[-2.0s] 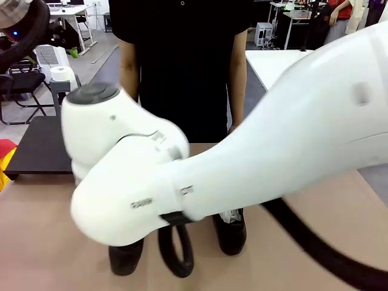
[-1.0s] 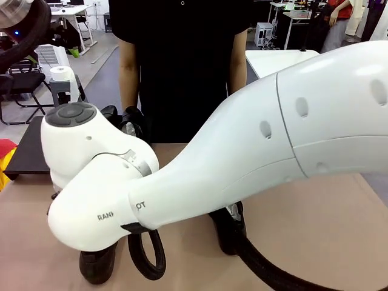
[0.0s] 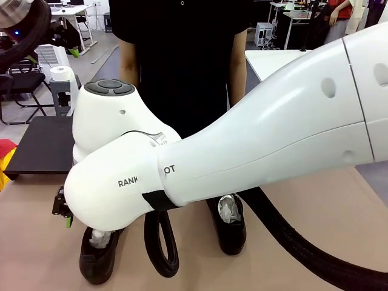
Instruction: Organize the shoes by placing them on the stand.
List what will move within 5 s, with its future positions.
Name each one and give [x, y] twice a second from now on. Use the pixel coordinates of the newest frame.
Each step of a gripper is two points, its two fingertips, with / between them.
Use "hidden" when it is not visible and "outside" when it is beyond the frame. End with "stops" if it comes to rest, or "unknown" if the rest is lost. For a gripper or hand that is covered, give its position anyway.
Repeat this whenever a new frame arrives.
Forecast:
robot's left gripper: [77, 53]/[40, 57] [77, 53]/[40, 57] [77, 53]/[40, 57] [77, 61]/[39, 65] [87, 100]/[44, 108] [67, 159]/[22, 174] [67, 176]/[21, 188] [58, 235]/[18, 237] [62, 229]/[24, 230] [81, 225]/[48, 224] [91, 226]/[59, 225]
robot's right gripper: [112, 228]/[72, 223] [112, 228]/[71, 222] [132, 209]/[93, 204] [225, 174]/[187, 166] [231, 179]/[194, 169] stops

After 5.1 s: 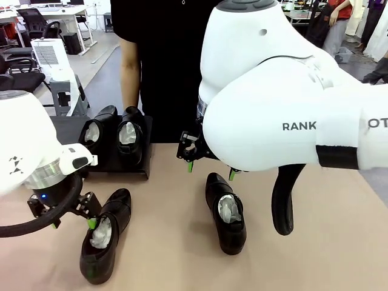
black leather shoe: [105, 236] [105, 236] [105, 236] [105, 236] [104, 236] [101, 235] [94, 231] [66, 210] [39, 189] [16, 170] [13, 158]
robot's left gripper: [93, 226]/[60, 225] [91, 215]/[56, 213] [93, 222]/[58, 222] [94, 231]/[59, 233] [95, 242]/[62, 243] [90, 247]/[72, 247] [82, 248]/[80, 248] [78, 249]/[76, 249] [29, 243]/[28, 243] outside outside

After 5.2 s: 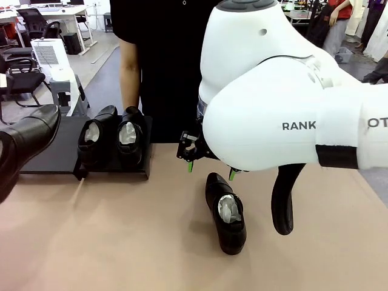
black leather shoe: [12, 153] [6, 120] [21, 117] [21, 118] [26, 117] [26, 120] [28, 128] [27, 133] [26, 137] stops
robot's left gripper: outside outside outside outside [10, 125]/[9, 125] [11, 130]/[10, 130] [13, 139]/[12, 139] [11, 142]/[9, 142] [18, 139]/[3, 140] [16, 130]/outside [16, 131]/outside

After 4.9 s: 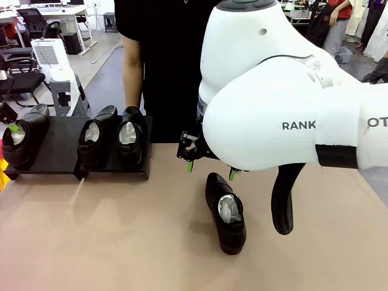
black leather shoe: [226, 214] [226, 214] [226, 214] [226, 214] [226, 214] [226, 214] [226, 214] [226, 214] [226, 214] [209, 215] [179, 217]
robot's left gripper: [15, 130]/outside [16, 131]/outside [22, 114]/outside [29, 137]/[3, 136] stops
robot's right gripper: [230, 177]/[192, 168] [230, 177]/[192, 168] [230, 178]/[193, 169] [240, 199]/[203, 195] [244, 203]/[207, 199] [234, 214]/[200, 210] [229, 223]/[196, 222] [225, 223]/[201, 224] [217, 224]/[209, 224] [215, 223]/[214, 223] [178, 225]/[176, 225]

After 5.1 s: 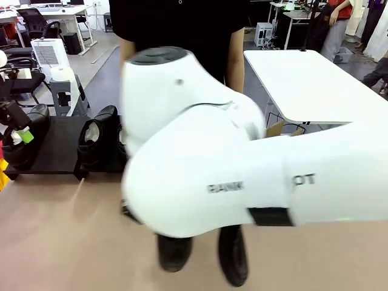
black leather shoe: [173, 217] [146, 228] [135, 236] stops
robot's left gripper: [29, 140]/[3, 139] [29, 140]/[3, 139] [29, 140]/[3, 139] [29, 140]/[3, 139] [29, 140]/[3, 139] [29, 140]/[3, 139] [29, 140]/[3, 139] [29, 140]/[3, 139] [29, 140]/[3, 139] [54, 156]/[28, 157] [71, 182]/[43, 184]
robot's right gripper: [161, 229]/[159, 229] [129, 240]/[127, 240] [125, 238]/[116, 238] [139, 236]/[112, 237] [141, 233]/[103, 233] [143, 234]/[105, 235] [142, 234]/[105, 235] [163, 212]/[126, 217] [248, 172]/[209, 174] [263, 185]/[225, 183] [261, 183]/[223, 181]

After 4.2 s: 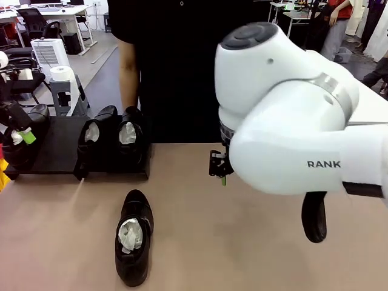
robot's left gripper: [31, 141]/[5, 140] [68, 171]/[40, 173] [71, 178]/[42, 180] [92, 179]/[59, 182] [98, 186]/[64, 190] [121, 216]/[86, 215] [128, 225]/[94, 226] [130, 238]/[96, 240] [126, 244]/[98, 245] [121, 246]/[110, 246] [124, 243]/[122, 243]

